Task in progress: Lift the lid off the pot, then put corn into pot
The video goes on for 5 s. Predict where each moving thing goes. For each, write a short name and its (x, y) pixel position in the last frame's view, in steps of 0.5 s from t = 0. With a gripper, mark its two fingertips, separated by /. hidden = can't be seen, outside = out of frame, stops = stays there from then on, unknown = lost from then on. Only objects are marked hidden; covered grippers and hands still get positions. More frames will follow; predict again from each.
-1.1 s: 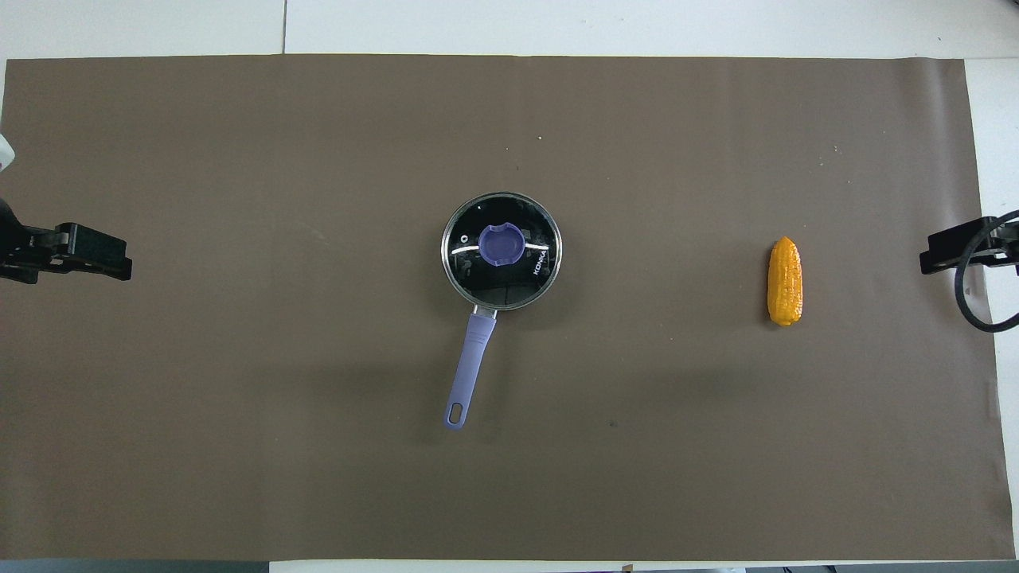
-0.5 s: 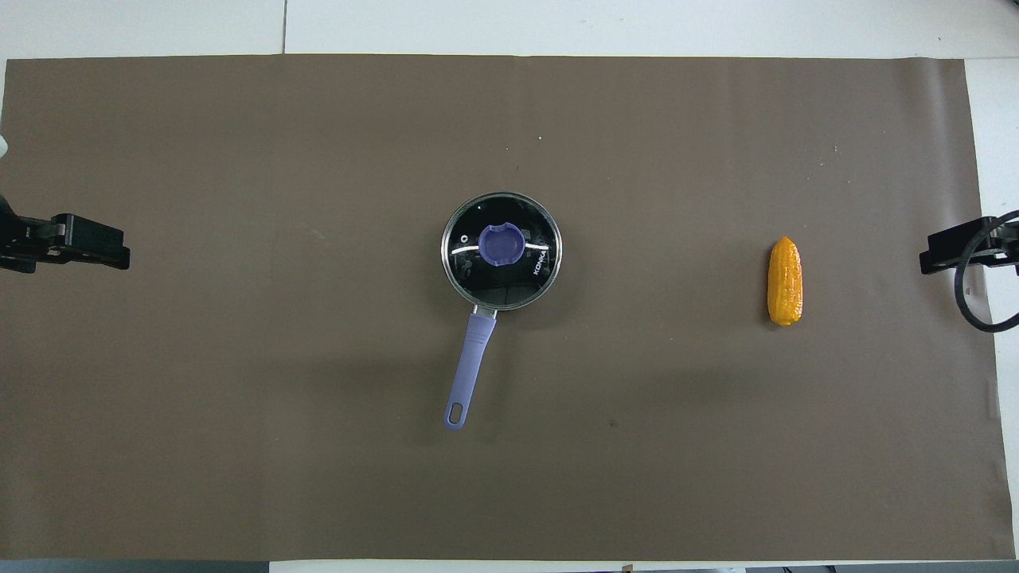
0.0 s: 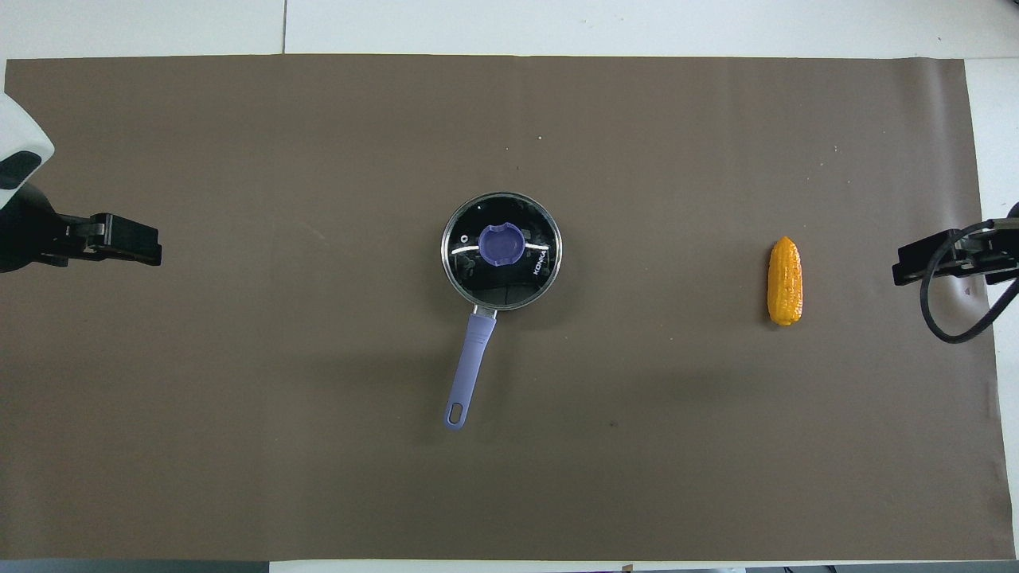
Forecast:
glass lid with purple knob: (502, 250) (502, 250) (502, 250) (502, 250) (502, 250) (502, 250) (502, 250) (485, 245) (389, 225) (210, 221) (189, 264)
yellow corn cob: (785, 282) (785, 282) (785, 282) (785, 282) (785, 282) (774, 272) (748, 252) (718, 234) (661, 227) (543, 242) hidden
robot's left gripper: (178, 246)/(93, 248) (417, 252)/(340, 256) (527, 246)/(461, 244) (534, 240)/(471, 236) (536, 246)/(473, 241) (531, 246)/(475, 241) (523, 244)/(479, 240) (521, 243)/(477, 239) (412, 208)/(359, 210) (189, 208)/(141, 209) (193, 259)/(153, 254)
robot's right gripper: (964, 271)/(881, 273) (870, 291)/(802, 293) (810, 290)/(755, 291) (803, 301)/(752, 301) (798, 307)/(763, 306) (790, 307)/(765, 307) (762, 281)/(736, 283) (730, 262)/(702, 263) (677, 252)/(649, 251) (534, 275)/(506, 273) (507, 281)/(480, 279)

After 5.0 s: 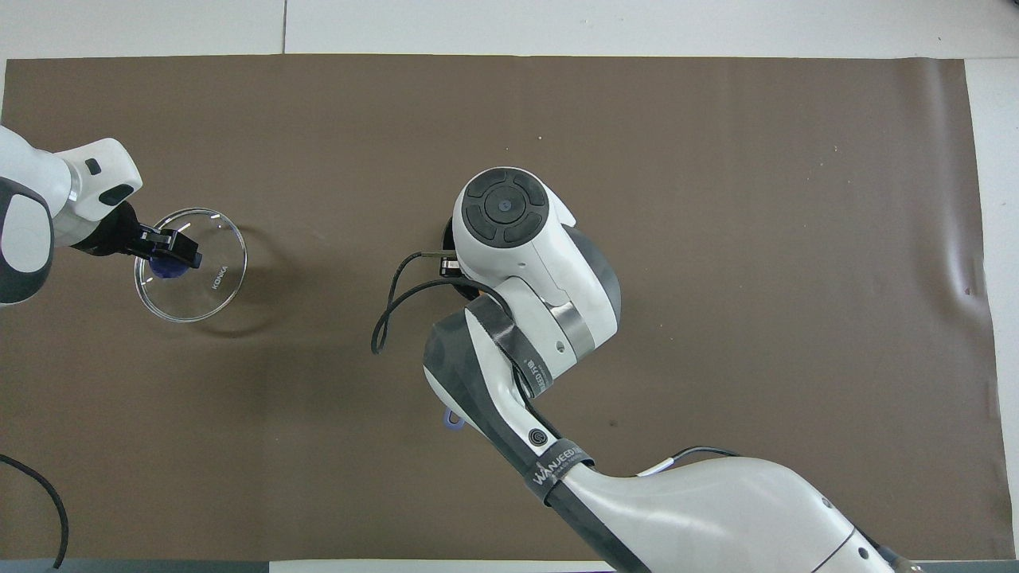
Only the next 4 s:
glass lid with purple knob: (189, 264) (198, 273) (203, 278) stops
robot's left gripper: (193, 259)/(153, 254) (201, 267)/(163, 261) (208, 275)/(170, 269) (210, 276)/(171, 272) (203, 258)/(145, 252) (168, 231)/(100, 234) (125, 277)/(44, 281) (138, 275)/(55, 275) (134, 276)/(50, 276)
robot's right gripper: (507, 281)/(480, 279) (525, 282)/(479, 279) (684, 217)/(613, 211) (943, 237)/(853, 235) (971, 276)/(884, 276) (996, 269)/(906, 268) stops

